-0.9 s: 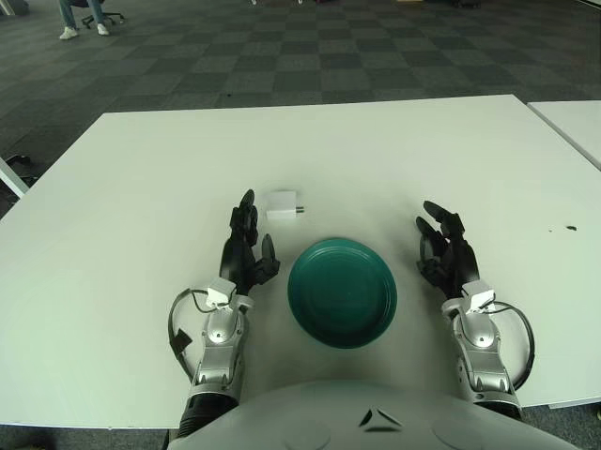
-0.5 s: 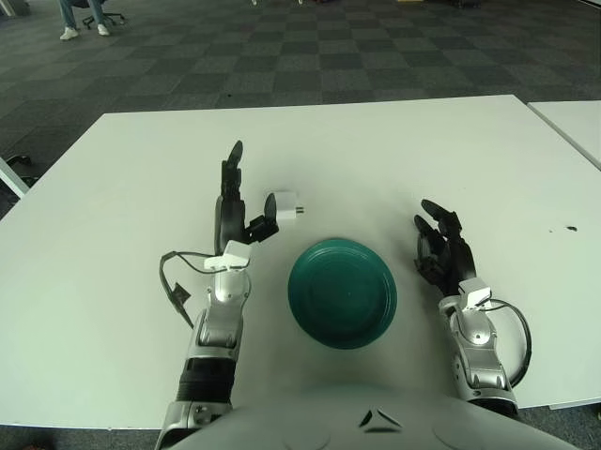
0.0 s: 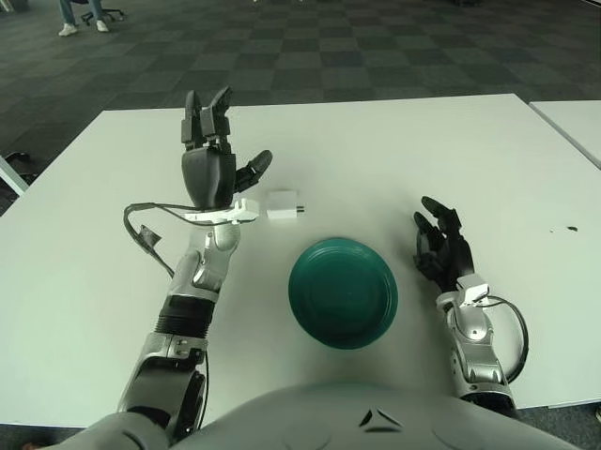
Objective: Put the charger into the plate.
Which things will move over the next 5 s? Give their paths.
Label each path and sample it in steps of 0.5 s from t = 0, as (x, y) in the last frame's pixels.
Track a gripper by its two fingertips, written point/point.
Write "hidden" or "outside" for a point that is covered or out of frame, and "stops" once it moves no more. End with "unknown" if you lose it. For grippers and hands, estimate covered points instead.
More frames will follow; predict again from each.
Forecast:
white charger: (283, 205) (283, 205) (283, 205) (283, 205) (283, 205) (283, 205) (283, 206) (283, 206) (281, 204) (277, 200) (272, 196)
left gripper: (269, 152)/(228, 88) (290, 161)/(276, 104) (291, 185)/(290, 136) (291, 202)/(298, 158) (292, 207)/(298, 166) (293, 212)/(298, 173) (292, 218)/(300, 180) (291, 225)/(301, 187) (290, 225)/(298, 188) (287, 219)/(292, 185) (284, 214)/(286, 182)

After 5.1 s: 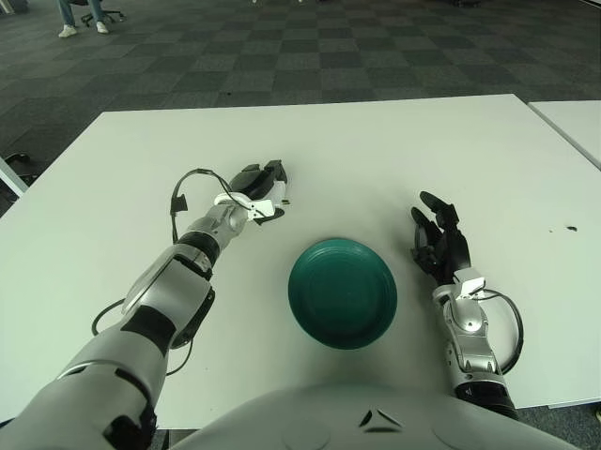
white charger: (271, 195) (270, 196) (274, 186) (292, 201) (312, 225) (322, 245) (329, 261) (335, 271) stops
green plate: (342, 292) (342, 292) (342, 292) (342, 292) (342, 292) (342, 292) (342, 292) (342, 291) (343, 285) (344, 279) (344, 279)
left gripper: (284, 213)/(285, 181) (280, 214)/(284, 182) (284, 205)/(287, 170) (302, 225)/(310, 185) (319, 252)/(335, 210) (326, 271)/(347, 231) (328, 285)/(353, 248) (334, 295)/(360, 259) (334, 296)/(362, 254) (335, 298)/(364, 249) (331, 283)/(366, 223)

